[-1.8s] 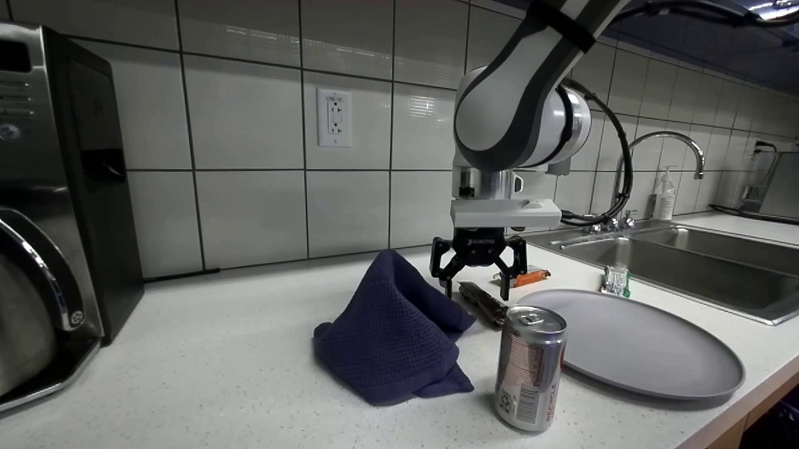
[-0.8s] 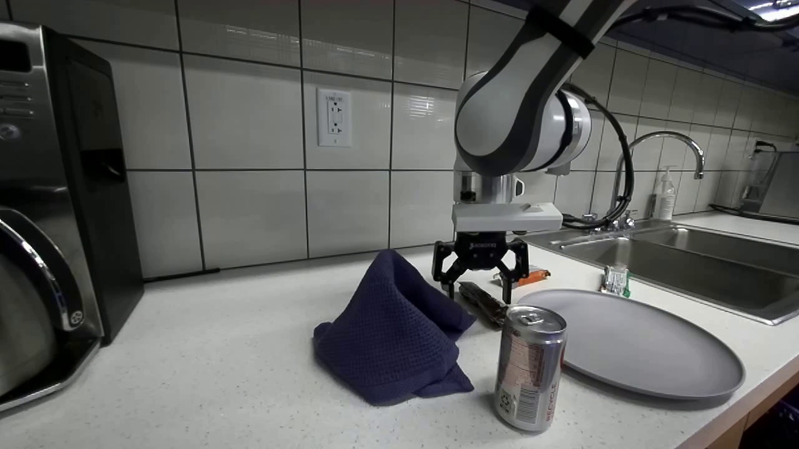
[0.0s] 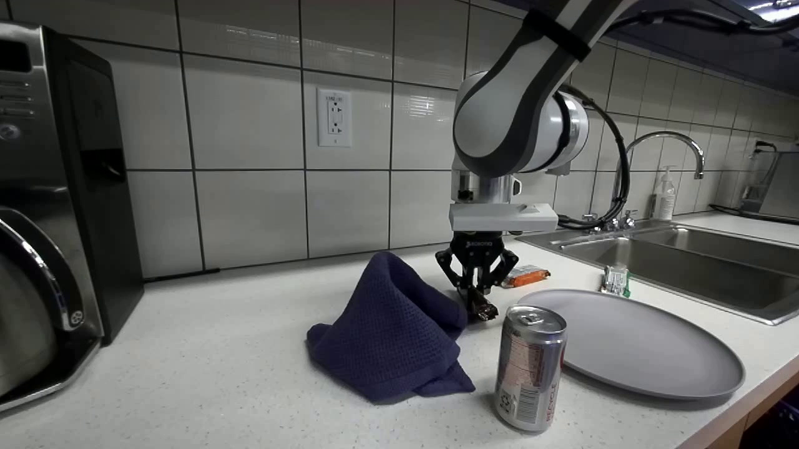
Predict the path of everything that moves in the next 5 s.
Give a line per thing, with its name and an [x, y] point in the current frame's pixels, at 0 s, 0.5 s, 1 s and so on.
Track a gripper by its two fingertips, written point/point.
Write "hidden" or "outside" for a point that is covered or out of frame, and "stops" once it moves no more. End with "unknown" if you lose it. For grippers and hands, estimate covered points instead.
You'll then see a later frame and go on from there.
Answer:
dark brown snack bar: [477, 302] [477, 291] [477, 266] [501, 269] [529, 275] [547, 287] [554, 306] [560, 324] stops
gripper: [478, 308]/[469, 309] [477, 298]/[469, 298] [474, 272]/[467, 272] [491, 264]/[483, 264] [528, 274]/[520, 274] [549, 293]/[540, 294] [559, 310]/[550, 311] [569, 327]/[550, 330] [566, 309]/[515, 313] [545, 279]/[491, 279] [538, 273]/[485, 272]

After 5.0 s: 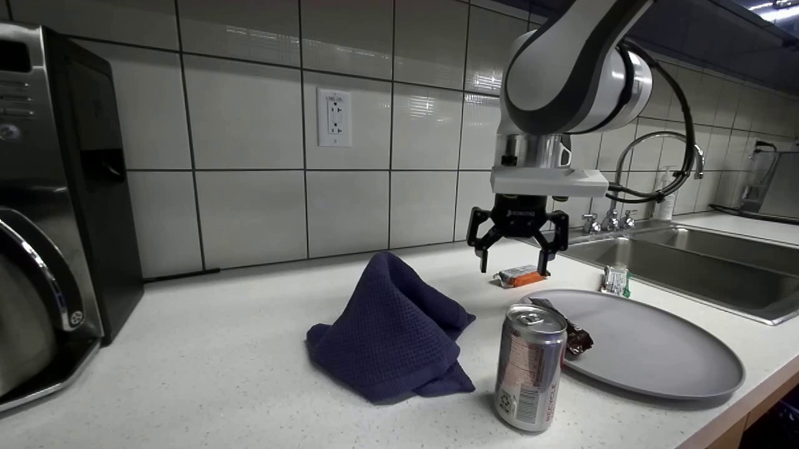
orange and silver snack bar: [522, 277] [522, 277] [522, 277] [522, 277] [522, 277] [521, 277] [517, 276] [505, 271] [513, 260] [522, 249] [533, 241]
gripper: [538, 273]/[485, 272] [543, 274]/[489, 272] [558, 259]/[506, 253] [558, 259]/[510, 251] [555, 267]/[512, 258] [541, 280]/[501, 271] [530, 280]/[494, 271] [515, 276]/[499, 271] [515, 269]/[499, 265] [525, 247]/[506, 243] [547, 245]/[525, 242]

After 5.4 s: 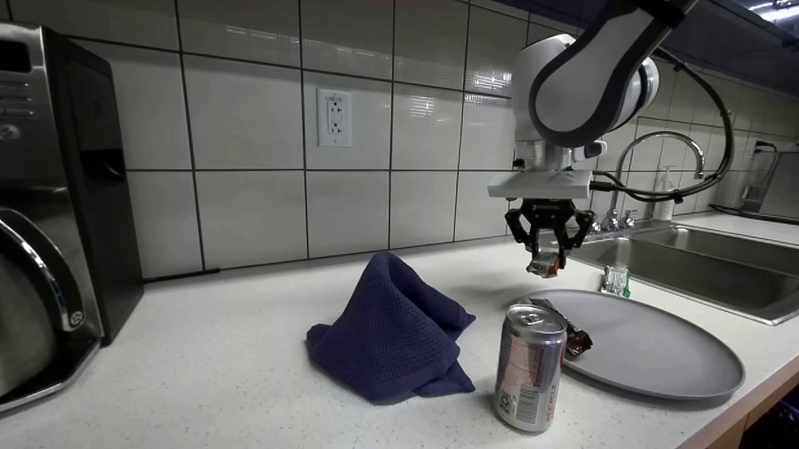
orange and silver snack bar: [546, 253] [558, 288] [569, 303] stops
gripper: [561, 266]/[537, 264] [574, 287]/[549, 286] [586, 293]/[549, 293] [597, 292]/[541, 291] [597, 292]/[541, 291] [597, 292]/[540, 292] [592, 284]/[536, 279] [601, 276]/[546, 269] [617, 272]/[563, 264] [635, 270]/[581, 261] [643, 276]/[591, 268]

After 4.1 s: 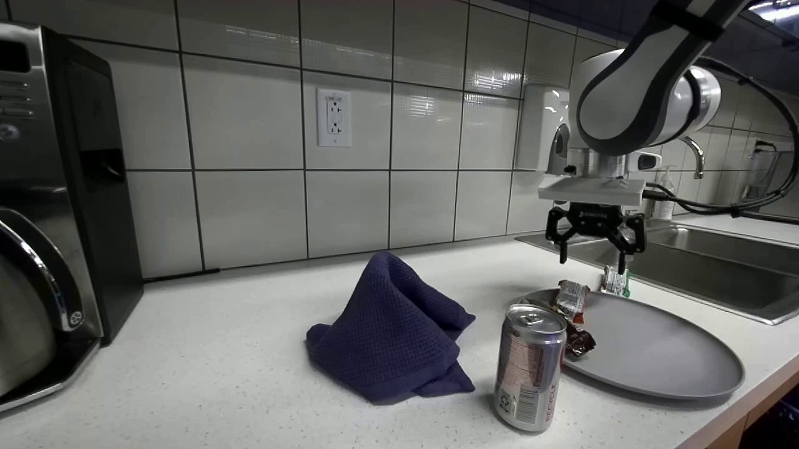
green and silver snack bar: [615, 282] [615, 282] [615, 282] [615, 282] [610, 281] [604, 277] [602, 262] [610, 255] [621, 263] [634, 289] [643, 310]
gripper: [619, 272]/[565, 264] [637, 270]/[583, 261] [643, 278]/[591, 270] [639, 286]/[590, 277] [623, 285]/[598, 281] [618, 281]/[598, 278] [612, 265]/[593, 261] [622, 263]/[600, 260] [630, 272]/[606, 269] [638, 291]/[612, 288] [651, 311]/[623, 309]

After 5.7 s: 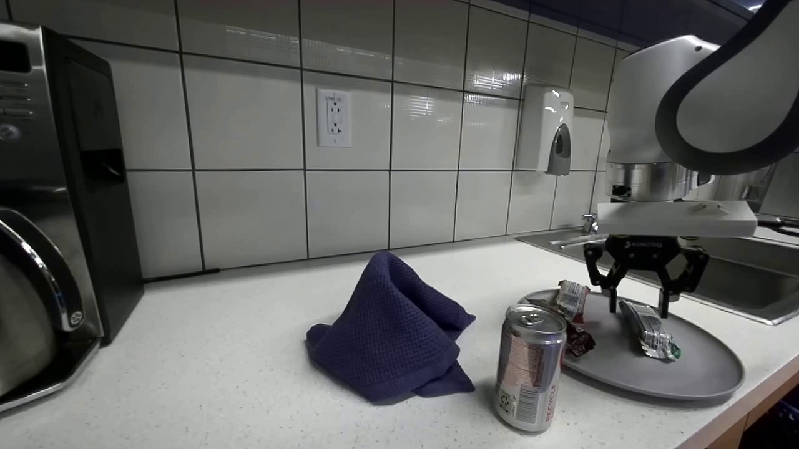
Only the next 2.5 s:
gripper: [659, 314]/[615, 311] [671, 308]/[602, 304] [648, 283]/[585, 278] [637, 247]/[580, 242] [640, 223]/[584, 218] [646, 221]/[589, 216]

